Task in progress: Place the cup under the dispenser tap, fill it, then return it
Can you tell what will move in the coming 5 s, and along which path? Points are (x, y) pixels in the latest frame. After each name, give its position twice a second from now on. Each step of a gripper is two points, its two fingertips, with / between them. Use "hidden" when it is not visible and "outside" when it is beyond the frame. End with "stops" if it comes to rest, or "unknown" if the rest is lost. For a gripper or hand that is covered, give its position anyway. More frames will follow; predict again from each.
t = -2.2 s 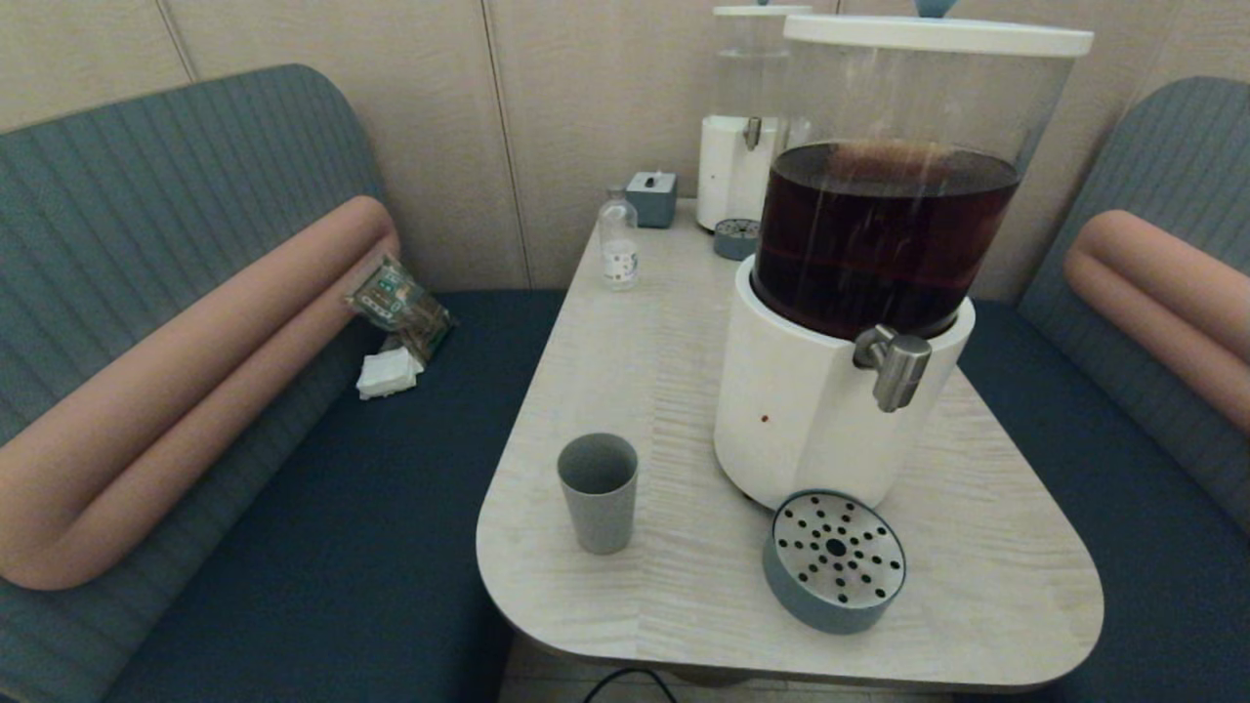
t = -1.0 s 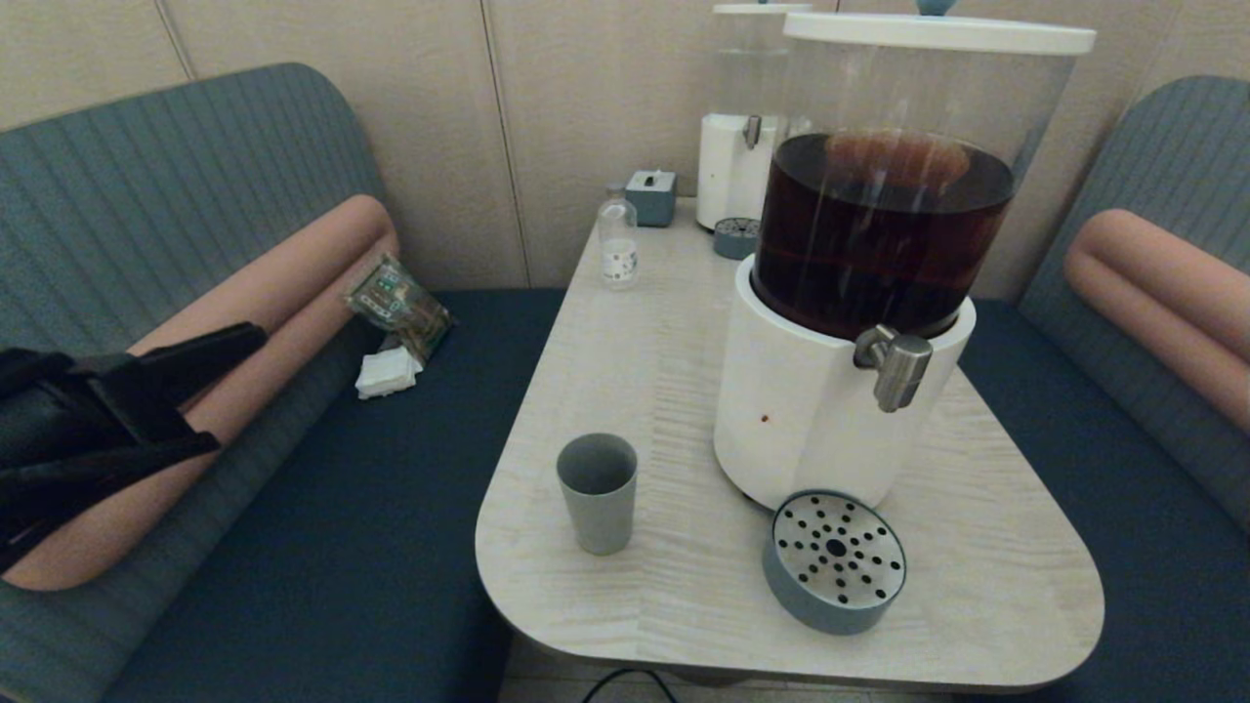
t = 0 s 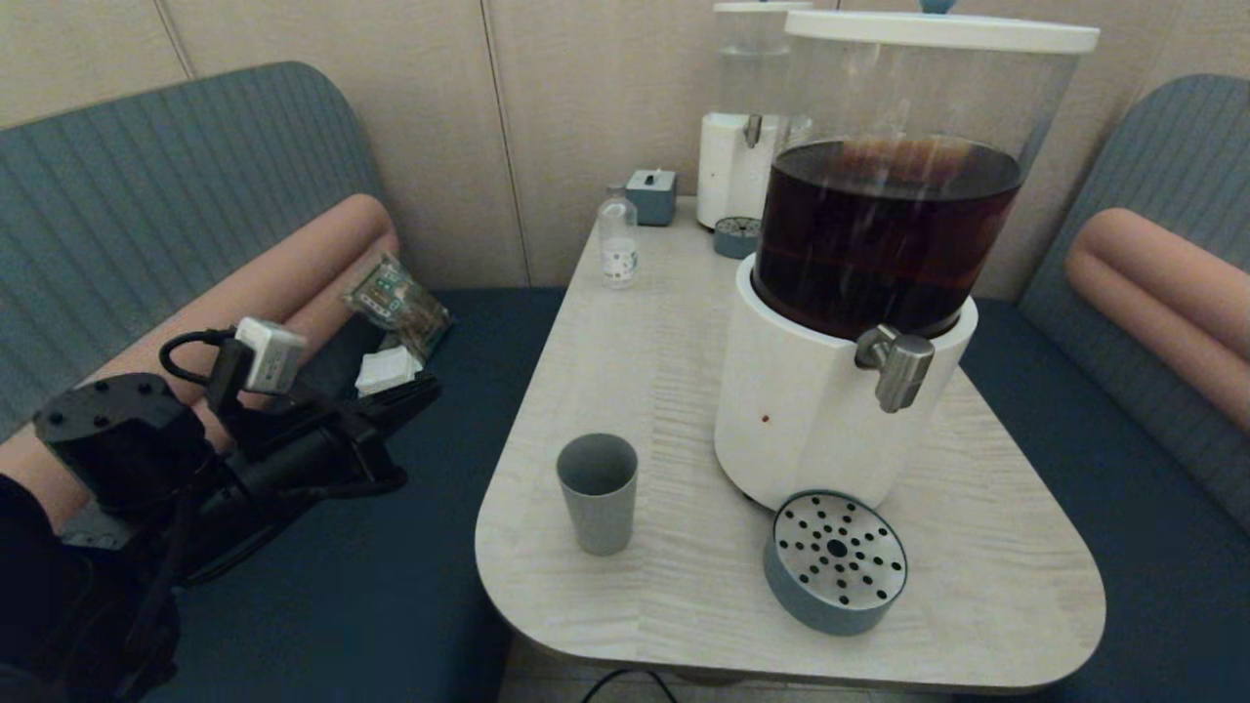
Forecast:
grey cup: (600, 492) (600, 492) (600, 492) (600, 492) (605, 487) (608, 483) (611, 478) (609, 472) (607, 467) (651, 457) (734, 449)
robot's left gripper: (430, 379)/(432, 380) (444, 458)/(473, 488) (468, 465)/(498, 523) (513, 462)/(543, 527) (546, 450)/(578, 512) (582, 450)/(613, 512) (601, 441)/(636, 502) (605, 440)/(639, 495) (611, 449)/(633, 485) (639, 429)/(667, 473) (748, 417)/(796, 473)

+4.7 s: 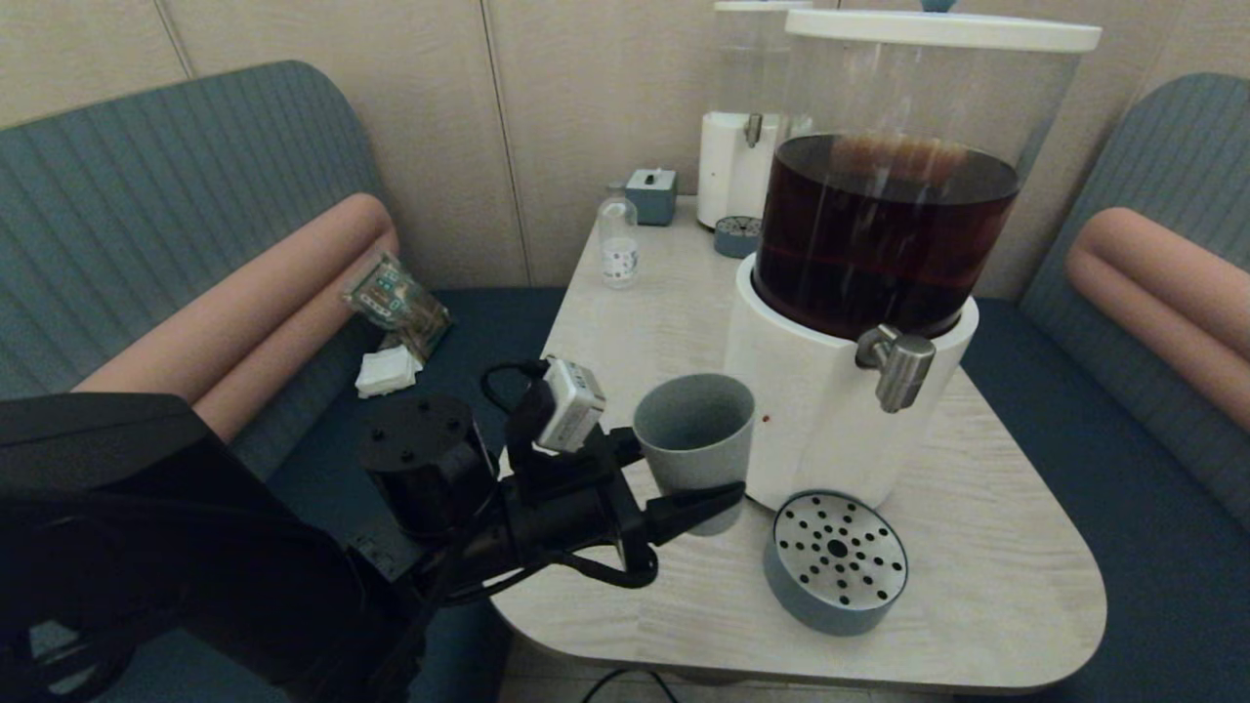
grey cup: (695, 449) (769, 449) (799, 467) (822, 492) (834, 501) (842, 500) (849, 498) (859, 503) stops
robot's left gripper: (696, 424)/(735, 476) (765, 420)/(813, 474) (783, 440)/(827, 488) (813, 467)/(856, 517) (822, 478)/(865, 528) (828, 472)/(870, 520) (830, 475)/(872, 521) (837, 480)/(879, 528) (832, 476)/(893, 545) (826, 478)/(898, 559) (813, 489)/(889, 578)

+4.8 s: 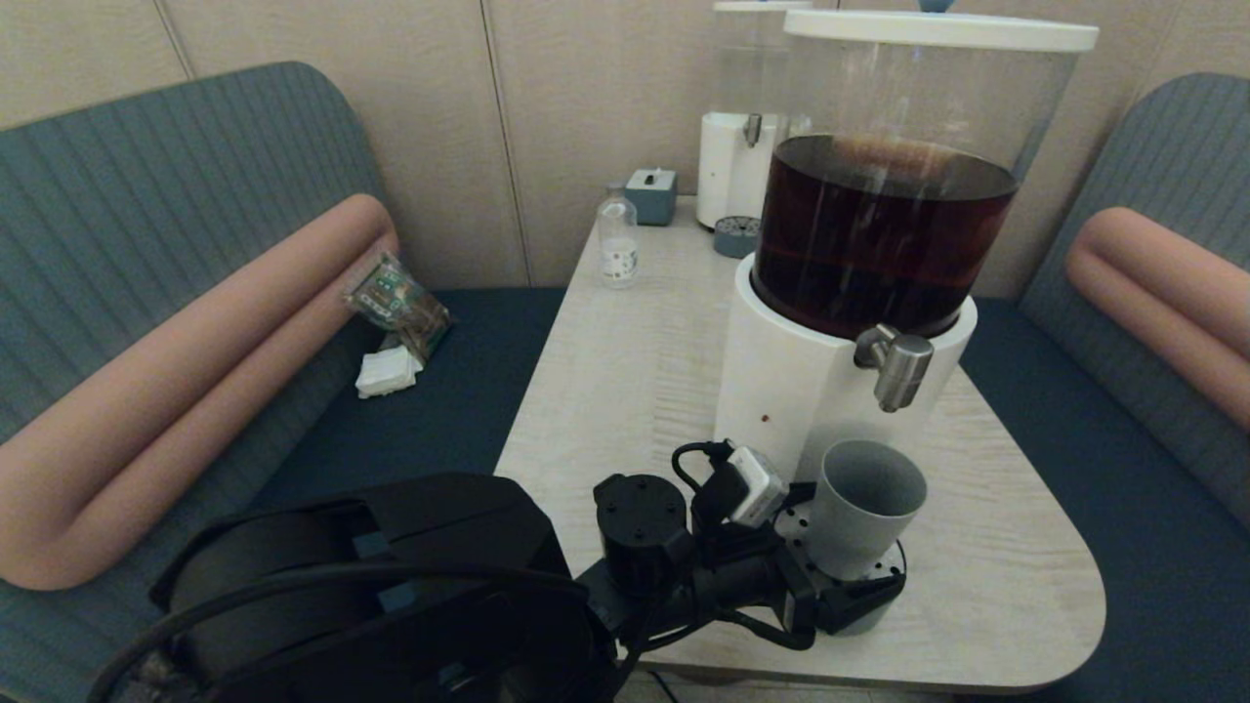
robot's left gripper: (820, 483)/(894, 569) (797, 496)/(875, 588) (739, 472)/(826, 562) (598, 356)/(628, 367) (207, 231)/(209, 230) outside outside outside outside outside outside

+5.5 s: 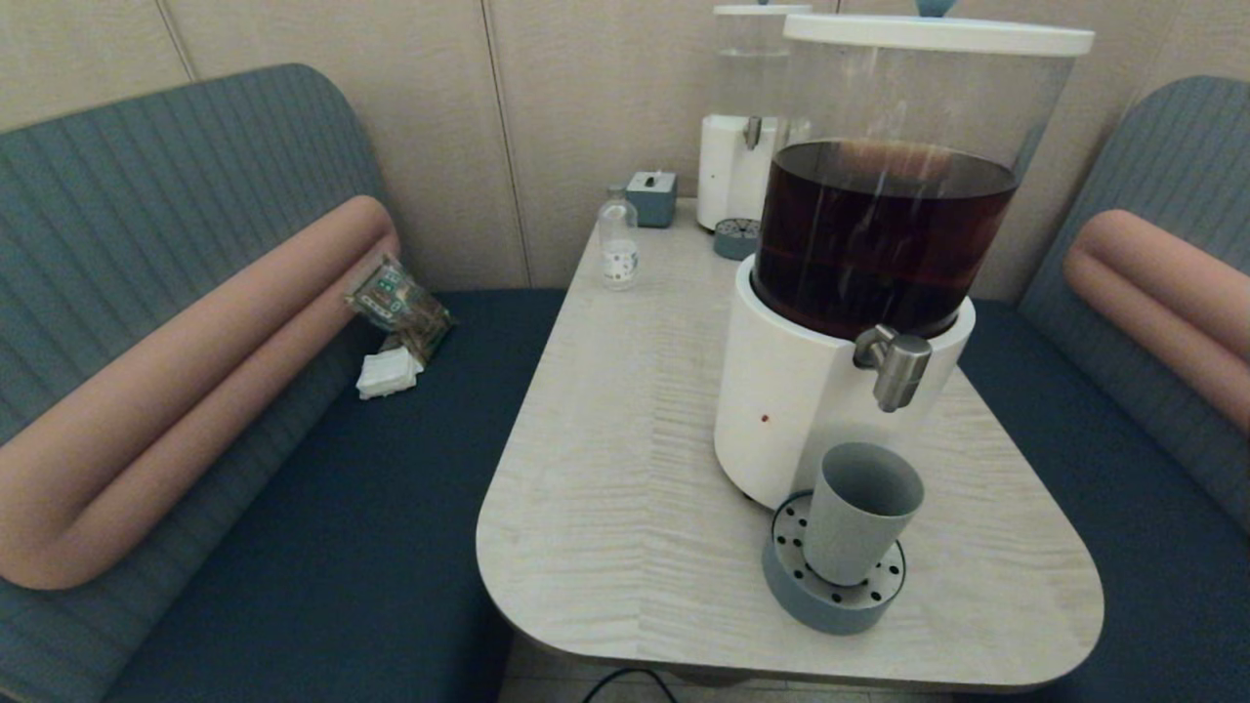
robot's right gripper: outside outside outside outside (1198, 216)/(1199, 218) (1140, 242)/(1141, 243) (1105, 323)/(1106, 323) (1021, 310)/(1022, 310) (972, 316)/(974, 316) (964, 347)/(965, 347) (953, 356)/(954, 355)

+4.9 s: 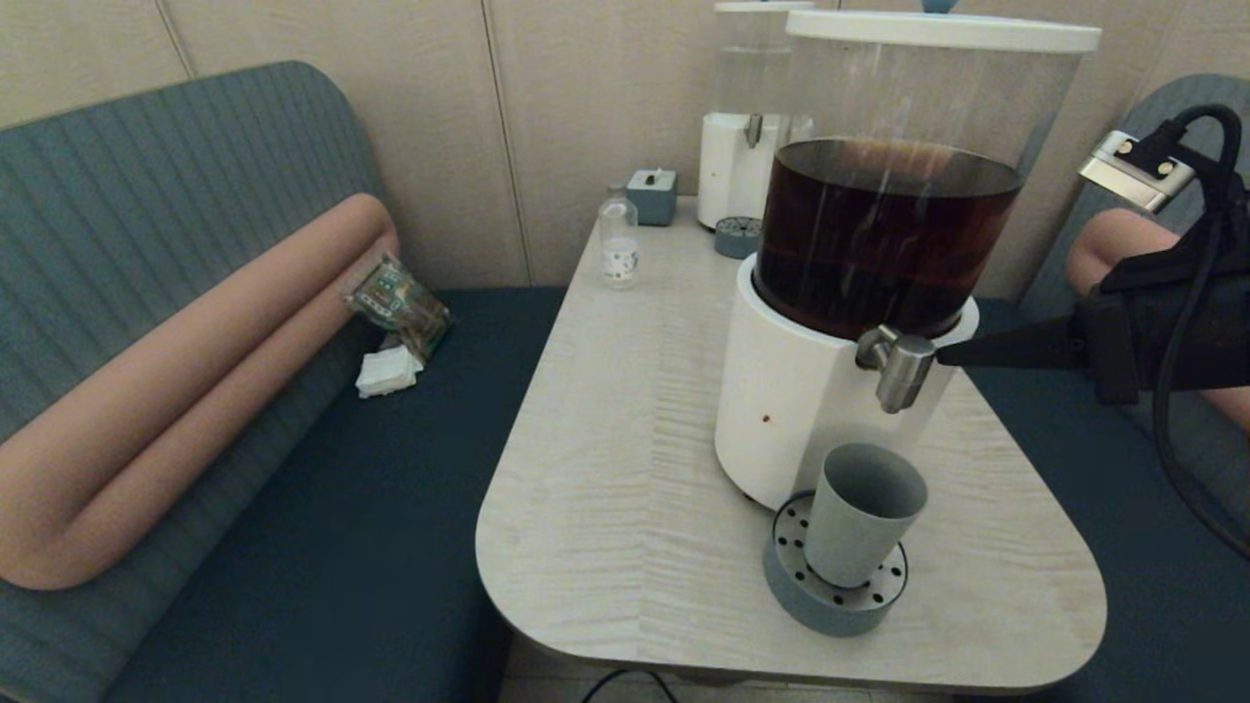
robot's right gripper: (955, 353)/(956, 352) (949, 359)/(950, 358) (931, 358)/(932, 358) (928, 353)/(929, 352) (917, 352)/(918, 352) (909, 359)/(910, 358) (913, 353)/(914, 352) (929, 339)/(930, 338) (932, 339)/(933, 338) (922, 331)/(923, 330) (907, 327)/(908, 326)

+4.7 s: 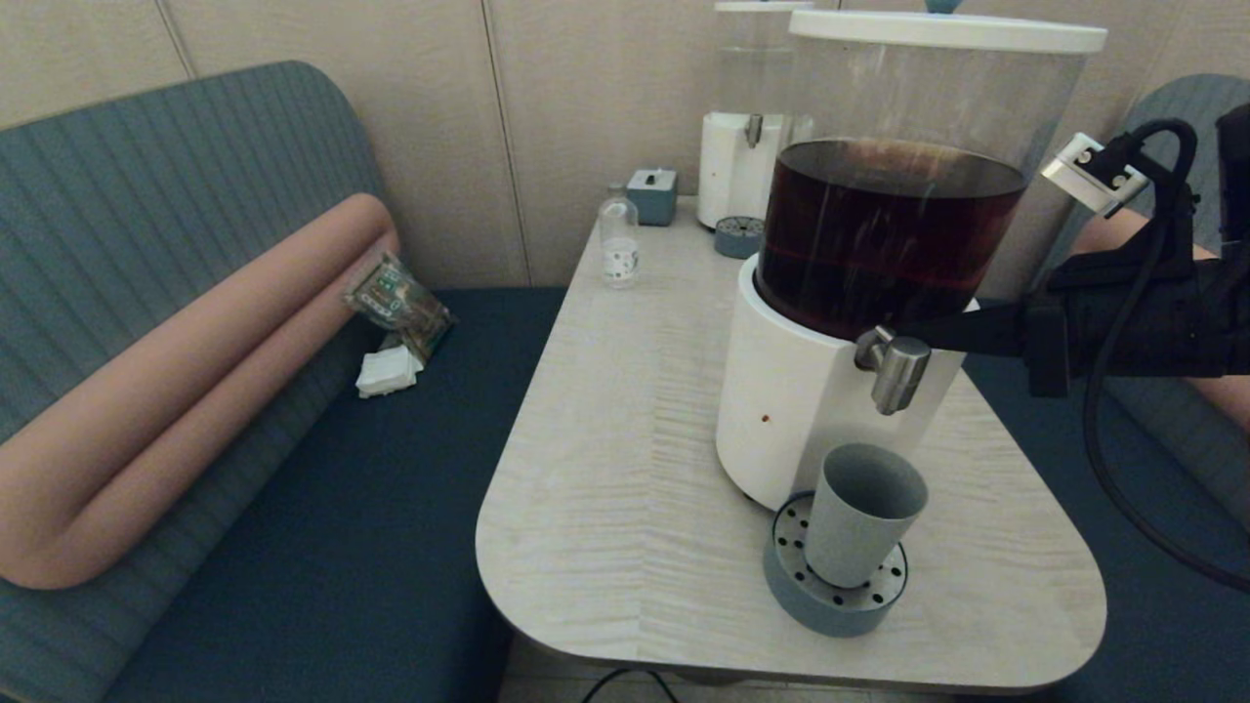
robot's right gripper: (915, 333)/(916, 332) (900, 324)/(901, 323) (891, 322)/(892, 321) (893, 321)/(893, 320) (913, 314)/(914, 313) (919, 309)/(921, 309) (909, 307)/(911, 307) (912, 300)/(914, 299) (907, 309)/(909, 309) (906, 317)/(907, 316) (892, 324)/(894, 324)

